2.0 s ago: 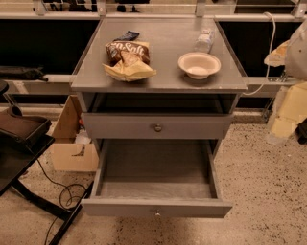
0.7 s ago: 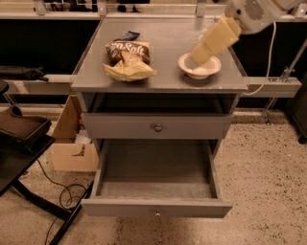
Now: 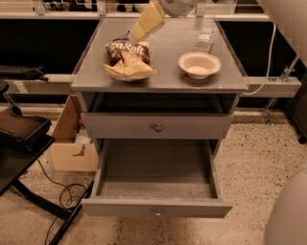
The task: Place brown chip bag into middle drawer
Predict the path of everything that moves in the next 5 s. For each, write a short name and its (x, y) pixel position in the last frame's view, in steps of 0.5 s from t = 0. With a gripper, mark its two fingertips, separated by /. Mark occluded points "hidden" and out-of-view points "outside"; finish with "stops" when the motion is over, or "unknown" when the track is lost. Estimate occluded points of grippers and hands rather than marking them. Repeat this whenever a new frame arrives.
brown chip bag: (129, 61) (129, 61) (129, 61) (129, 61) (129, 61) (128, 61) (125, 60) (134, 55) (143, 50) (129, 42) (109, 60)
robot gripper: (132, 41)/(152, 20) (129, 43)/(157, 21) (109, 51)/(157, 25) (97, 61)/(141, 36) (93, 71)/(134, 48) (104, 70)/(127, 53) (109, 65)/(120, 56) (122, 51)/(130, 45) (134, 38)/(140, 33) (123, 31)/(130, 25) (107, 55)/(114, 48)

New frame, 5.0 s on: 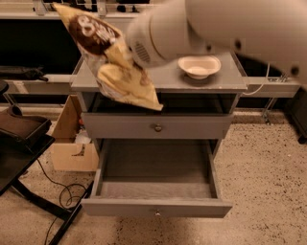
brown chip bag: (109, 60) (132, 109) (141, 136) (141, 138) (143, 146) (147, 157) (151, 168) (155, 169) (154, 168) (154, 169) (153, 172)
robot gripper: (107, 55)/(114, 48) (134, 113)/(139, 106) (141, 134)/(146, 127) (143, 138)/(147, 131) (145, 146)/(149, 140) (149, 157)/(152, 150) (153, 167)/(155, 161) (156, 168)/(159, 161) (156, 167)/(158, 161) (156, 170)/(159, 158) (157, 178)/(163, 153)

